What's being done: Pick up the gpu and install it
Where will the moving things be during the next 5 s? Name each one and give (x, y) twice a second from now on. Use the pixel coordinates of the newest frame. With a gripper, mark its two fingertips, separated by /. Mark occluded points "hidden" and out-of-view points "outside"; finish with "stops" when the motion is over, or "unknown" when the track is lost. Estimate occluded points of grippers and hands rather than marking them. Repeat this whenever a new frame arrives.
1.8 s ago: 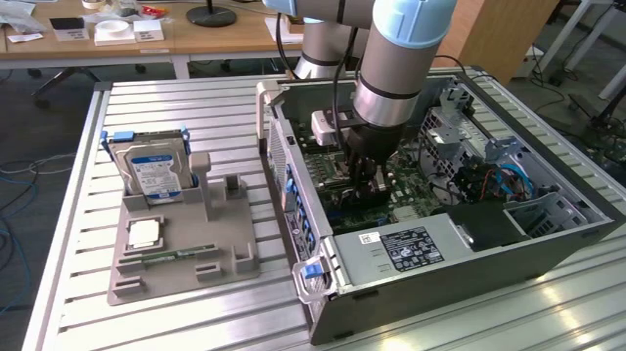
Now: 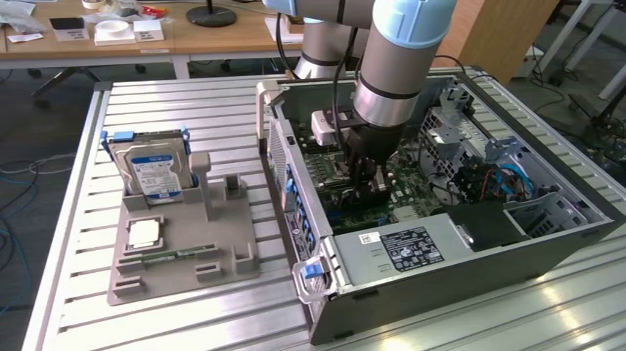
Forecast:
gripper: (352, 191)/(355, 198) (351, 188)/(356, 201) (349, 183)/(358, 205) (349, 182)/(359, 204) (350, 179)/(360, 201) (351, 175)/(361, 198) (352, 173)/(362, 195) stops

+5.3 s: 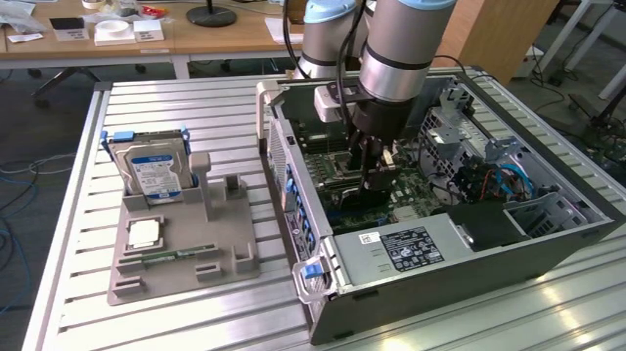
gripper: (353, 168)/(363, 191) (353, 168)/(363, 190) (355, 163)/(365, 186) (356, 159)/(367, 181) (357, 157)/(368, 179) (357, 157)/(368, 179) (357, 157)/(368, 179) (357, 158)/(367, 178) (359, 162)/(365, 175) (361, 167)/(362, 170) (362, 168)/(362, 169)

